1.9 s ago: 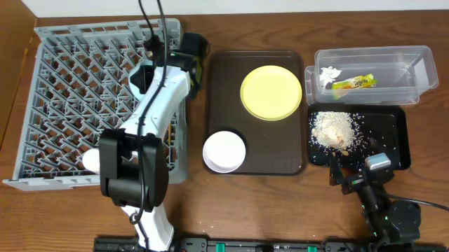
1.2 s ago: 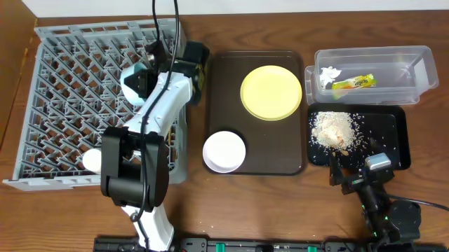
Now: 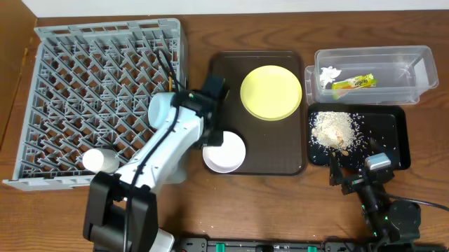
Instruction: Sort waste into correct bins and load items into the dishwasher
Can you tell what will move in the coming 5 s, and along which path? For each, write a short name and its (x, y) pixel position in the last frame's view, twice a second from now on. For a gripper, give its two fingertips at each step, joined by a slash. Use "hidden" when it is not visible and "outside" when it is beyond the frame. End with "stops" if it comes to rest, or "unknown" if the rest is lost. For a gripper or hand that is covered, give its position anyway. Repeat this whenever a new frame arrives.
pale pink bowl: (224, 151) (241, 149) (237, 147) (149, 84) (115, 99) (118, 102) (134, 108) (142, 115) stops
left gripper: (215, 143)/(206, 146) (231, 148)/(221, 149) (227, 148)/(219, 148) (139, 88)/(148, 91) (100, 99)/(111, 103) (104, 103)/(114, 106) (129, 106)/(140, 111) (174, 110)/(182, 120) (237, 107)/(234, 128) (235, 115)/(229, 139) (244, 101)/(241, 117)

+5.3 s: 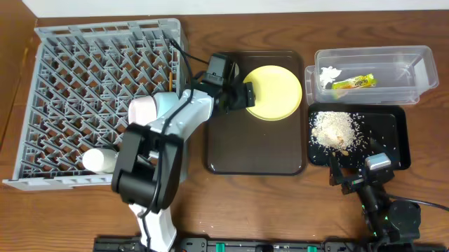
yellow plate: (271, 92) (277, 95) (219, 81) (132, 74) (94, 85) (92, 76) (104, 73) stops
left gripper: (253, 90)/(252, 100) (253, 94)/(250, 101) (192, 89)/(192, 96) (112, 83)/(117, 90) (86, 87)/(94, 89) (97, 77)/(105, 79) (126, 76)/(134, 85) (196, 128)/(194, 158) (182, 136)/(193, 156) (163, 141)/(189, 148) (146, 145)/(184, 142)

